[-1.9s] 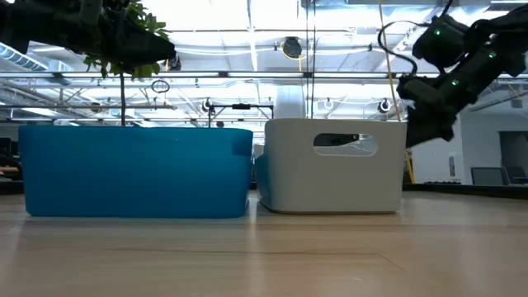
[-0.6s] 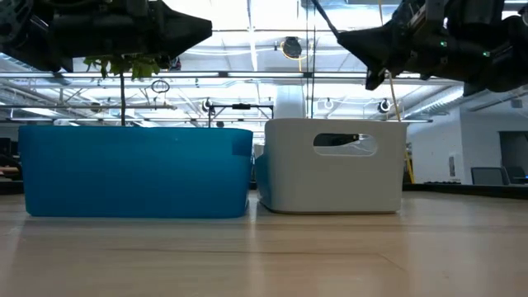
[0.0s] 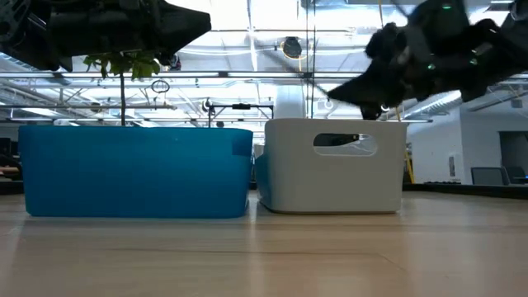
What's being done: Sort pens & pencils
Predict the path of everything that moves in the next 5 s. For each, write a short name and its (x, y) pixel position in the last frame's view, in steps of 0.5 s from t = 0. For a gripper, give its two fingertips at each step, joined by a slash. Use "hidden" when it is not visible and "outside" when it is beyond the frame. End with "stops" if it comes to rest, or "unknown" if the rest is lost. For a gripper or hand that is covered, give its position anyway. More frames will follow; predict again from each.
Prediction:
dark green pen: (298, 73) (299, 100) (327, 96) (339, 104) (351, 115) (358, 137) (363, 145) (364, 145) (360, 144) stops
robot's left gripper: (211, 24)/(210, 16) (212, 27)/(210, 20) (212, 28)/(211, 21) (212, 31)/(211, 24) (213, 38)/(212, 32) (213, 40)/(212, 33) stops
robot's right gripper: (331, 90)/(331, 90) (357, 108)/(357, 108) (386, 102)/(386, 102) (380, 94)/(380, 94) (399, 99)/(399, 99) (391, 96)/(392, 98) (383, 96)/(385, 105) (440, 94)/(437, 103) (425, 128)/(425, 128) (389, 114)/(389, 114) (385, 68)/(385, 68)

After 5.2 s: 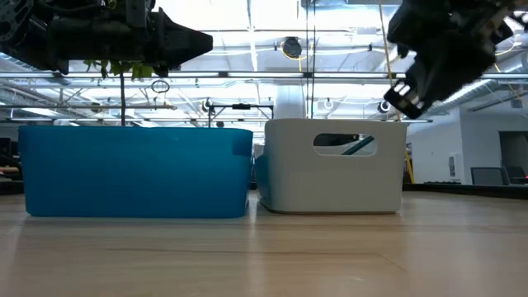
robot's left gripper: (213, 45)/(213, 38) (213, 45)/(213, 39) (213, 47)/(213, 41) (211, 45)/(210, 39) (178, 44)/(176, 37) (176, 46)/(174, 40) (154, 48)/(145, 34) outside outside outside outside
robot's right gripper: (419, 91)/(419, 91) (391, 121)/(391, 121) (365, 125)/(365, 125) (371, 83)/(371, 83) (349, 33)/(349, 33) (352, 42)/(352, 42) stops

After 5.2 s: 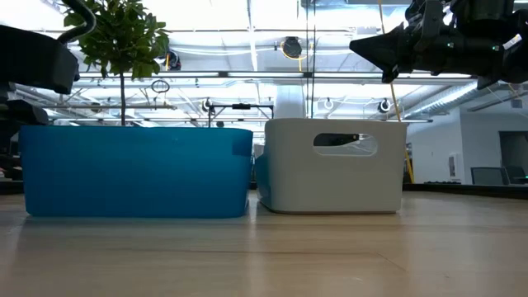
black pen: hidden hidden hidden hidden hidden hidden (160, 42) (212, 58) (221, 68) (232, 66) (265, 70)
robot's left gripper: outside outside outside outside outside (1, 9)/(1, 9) outside outside (217, 7)/(217, 7) (217, 7)/(217, 7) (278, 18)/(278, 18)

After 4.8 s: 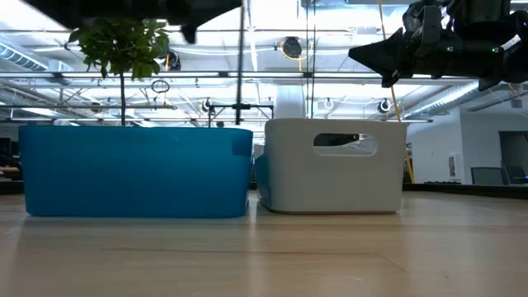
black pen: (240, 63) (304, 81) (308, 115) hidden hidden hidden hidden hidden hidden hidden hidden
robot's left gripper: outside (319, 31)/(319, 31) (318, 69)/(317, 69) (308, 64)/(306, 64) (229, 6)/outside (179, 12)/(176, 5) (179, 14)/(176, 7) (179, 14)/(176, 7) (179, 18)/(176, 11) stops
robot's right gripper: (351, 53)/(351, 53) (351, 53)/(351, 53) (351, 53)/(351, 53) (351, 54)/(351, 54) (351, 58)/(351, 58) (352, 52)/(352, 52) (352, 53)/(352, 53) (355, 42)/(350, 50) (461, 103)/(451, 118) outside outside

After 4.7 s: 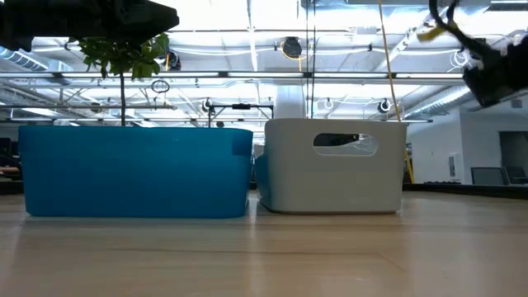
orange pencil: hidden hidden hidden hidden hidden hidden (373, 56) (355, 55) (338, 54) (322, 76) (314, 110)
robot's right gripper: outside outside outside outside outside (407, 49)/(407, 49) outside (358, 5)/(358, 5) outside (295, 0)/(295, 0) (289, 80)/(289, 80)

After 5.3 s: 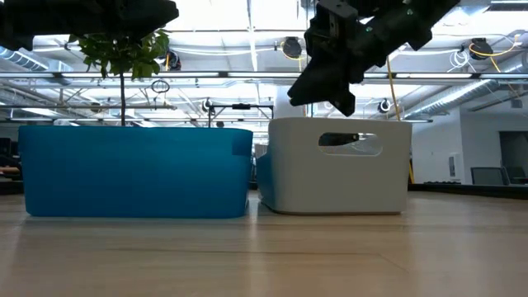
robot's left gripper: (179, 11)/(176, 5) (179, 12)/(176, 6) (180, 16)/(177, 10) (180, 24)/(178, 19) (162, 95)/(168, 94) (129, 168)/(143, 167) (133, 185)/(144, 186) (133, 187)/(145, 188) (132, 177)/(143, 178) (131, 189)/(142, 190) (128, 194)/(137, 195)
robot's right gripper: (296, 93)/(297, 98) (307, 45)/(307, 62) (334, 27)/(334, 37) (342, 48)/(339, 57) (341, 44)/(338, 54) stops

